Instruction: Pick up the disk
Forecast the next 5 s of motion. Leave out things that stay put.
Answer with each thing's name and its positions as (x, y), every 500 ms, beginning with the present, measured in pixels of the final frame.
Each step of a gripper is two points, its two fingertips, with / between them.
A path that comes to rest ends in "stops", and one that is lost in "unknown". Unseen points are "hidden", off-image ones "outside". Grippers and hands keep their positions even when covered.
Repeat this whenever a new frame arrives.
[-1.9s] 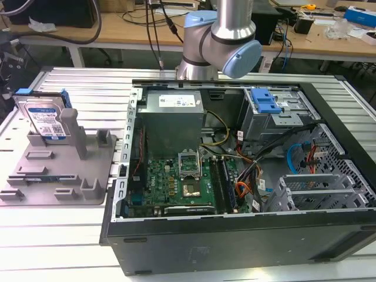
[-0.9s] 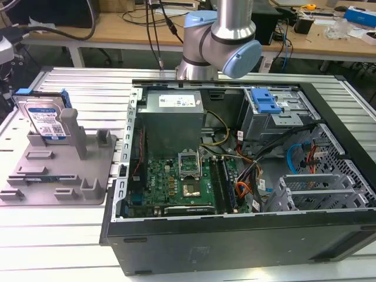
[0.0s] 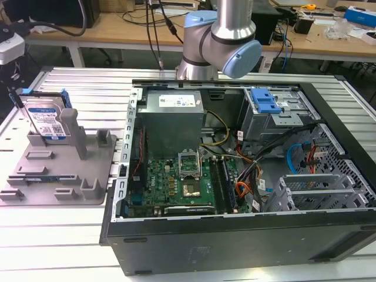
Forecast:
black two-finger gripper: (21, 107)/(0, 117) (22, 106)/(0, 118) (21, 105)/(0, 119) (20, 105)/(0, 120) (20, 105)/(1, 121) (20, 105)/(2, 121) (19, 105)/(4, 122) (20, 103)/(5, 121) (22, 101)/(7, 119) (25, 97)/(11, 114) (31, 88)/(18, 102)

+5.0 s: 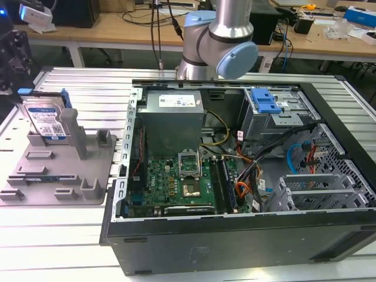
black two-finger gripper: (31, 88)/(18, 102) (36, 81)/(22, 95) (37, 78)/(23, 90) (32, 79)/(19, 92) (32, 83)/(20, 96) (33, 86)/(21, 100) (34, 89)/(23, 103) (35, 91)/(24, 105) (36, 93)/(25, 107) stops

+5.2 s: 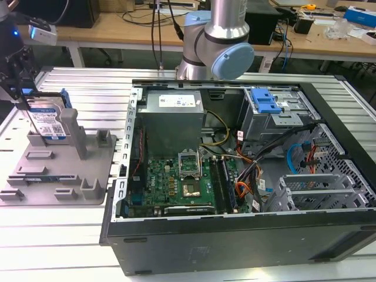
black two-finger gripper: (38, 96)/(26, 109) (38, 97)/(27, 111) (38, 97)/(27, 111) (38, 98)/(27, 111) (37, 100)/(28, 111) (34, 105)/(29, 111) stops

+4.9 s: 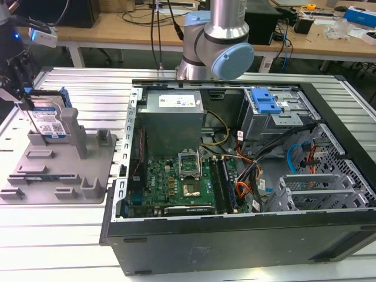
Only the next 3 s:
hard disk in blue caddy: (47, 114) (45, 111) (43, 105) (37, 93) (32, 80) (26, 64) (23, 55)
black two-finger gripper: (32, 105)/(29, 110) (30, 101)/(28, 107) (27, 95)/(24, 100) (20, 80)/(16, 85) (12, 63)/(9, 68) (4, 45)/(4, 49) (0, 33)/(0, 38)

